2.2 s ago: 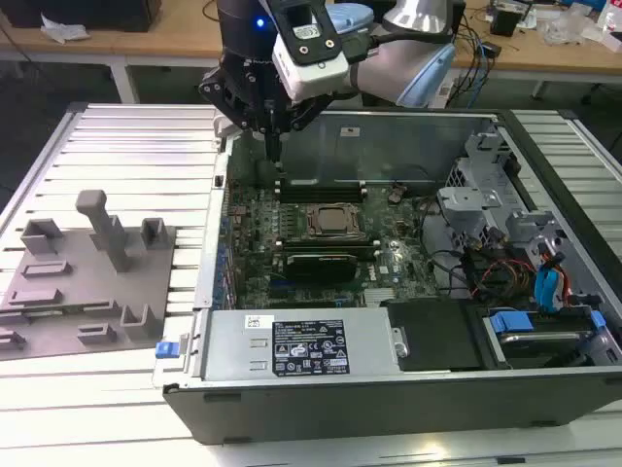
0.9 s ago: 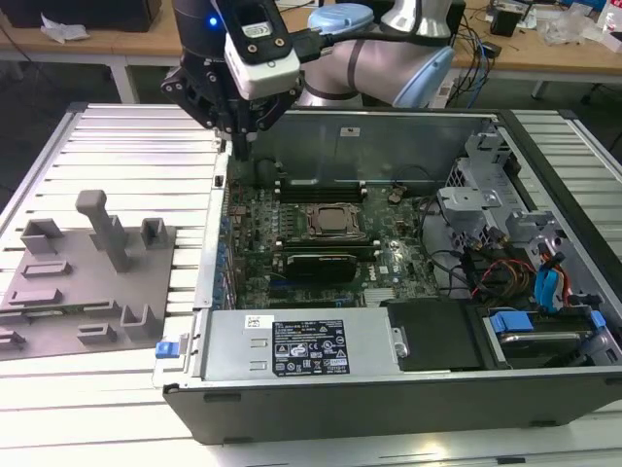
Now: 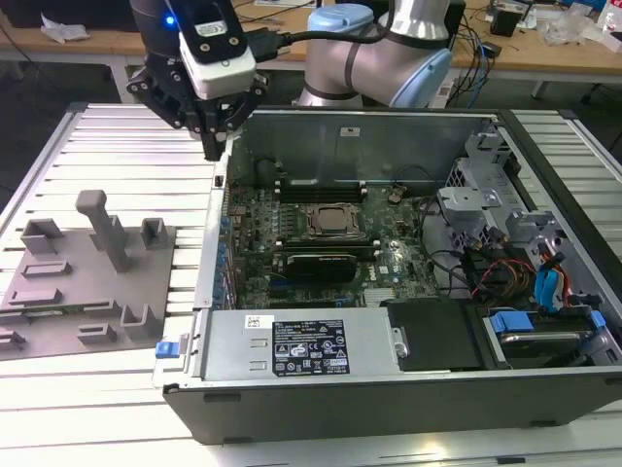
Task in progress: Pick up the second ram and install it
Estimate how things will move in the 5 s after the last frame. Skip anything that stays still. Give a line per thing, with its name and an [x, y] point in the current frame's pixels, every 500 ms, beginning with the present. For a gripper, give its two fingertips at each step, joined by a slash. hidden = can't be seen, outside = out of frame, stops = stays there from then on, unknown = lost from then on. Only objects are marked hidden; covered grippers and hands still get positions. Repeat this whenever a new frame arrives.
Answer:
black robot gripper: [209, 160]/[217, 160] [193, 160]/[201, 160] [180, 160]/[188, 160] [171, 160]/[179, 160] [162, 160]/[171, 160] [153, 160]/[162, 160] [141, 160]/[150, 160] [129, 160]/[138, 160] [120, 160]/[129, 160] [112, 160]/[121, 160] [102, 160]/[110, 160]

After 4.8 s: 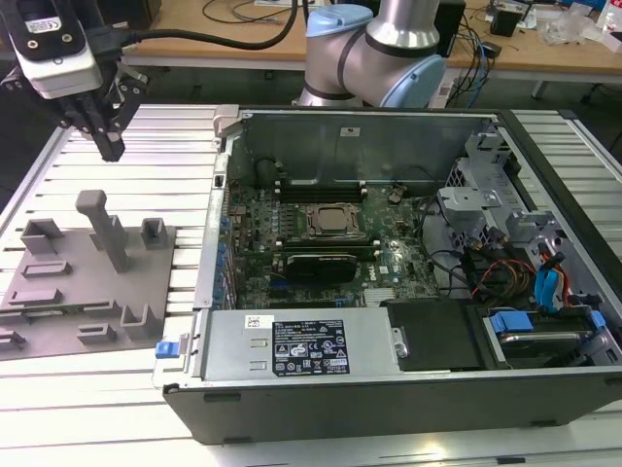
black robot gripper: [107, 160]/[116, 160] [94, 160]/[102, 160] [81, 160]/[90, 160] [70, 160]/[79, 160] [59, 160]/[68, 160] [46, 160]/[55, 160] [34, 160]/[42, 160] outside outside outside outside

